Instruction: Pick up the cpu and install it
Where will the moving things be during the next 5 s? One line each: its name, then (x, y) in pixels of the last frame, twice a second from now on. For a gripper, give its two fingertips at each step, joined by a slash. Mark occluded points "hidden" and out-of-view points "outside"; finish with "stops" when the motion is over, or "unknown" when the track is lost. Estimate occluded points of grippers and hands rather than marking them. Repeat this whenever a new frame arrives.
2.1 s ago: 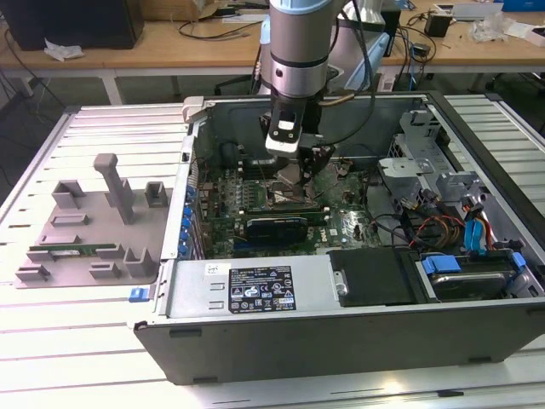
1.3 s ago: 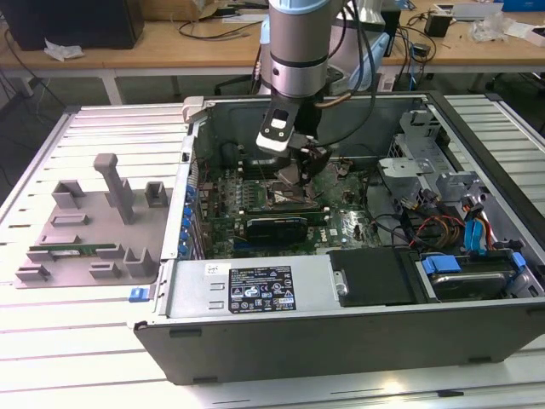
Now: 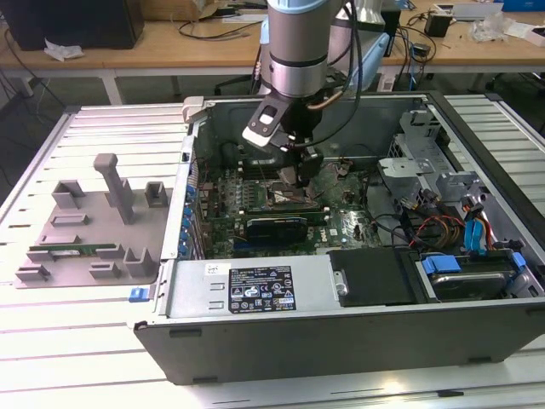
gripper: (301, 187)/(291, 170) (300, 187)/(293, 170) (300, 188)/(295, 170) (299, 189)/(296, 171) (299, 189)/(296, 172) (298, 191)/(294, 174) (298, 192)/(293, 175) (297, 193)/(292, 176) stops

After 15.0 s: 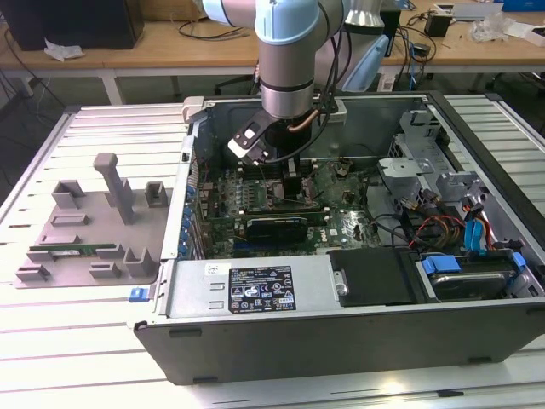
gripper: (290, 202)/(288, 185) (290, 202)/(288, 186) (291, 202)/(288, 185) (291, 203)/(288, 184) (291, 199)/(288, 179) (291, 197)/(288, 178) (291, 197)/(288, 178) (290, 192)/(289, 185) stops

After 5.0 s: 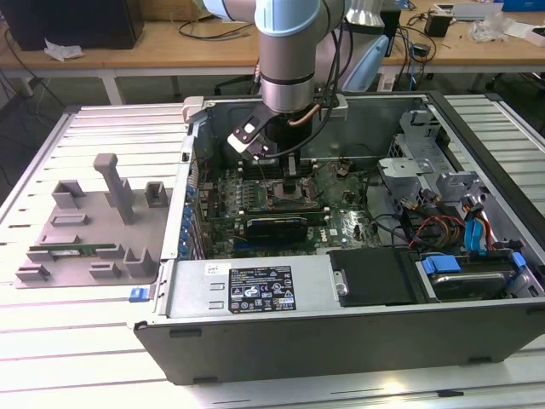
gripper: (289, 191)/(289, 191) (289, 192)/(289, 192) (289, 193)/(289, 192) (289, 193)/(289, 193) (289, 193)/(289, 193) (290, 192)/(290, 192) (290, 185)/(290, 185) (291, 176)/(291, 176) (291, 168)/(291, 168) stops

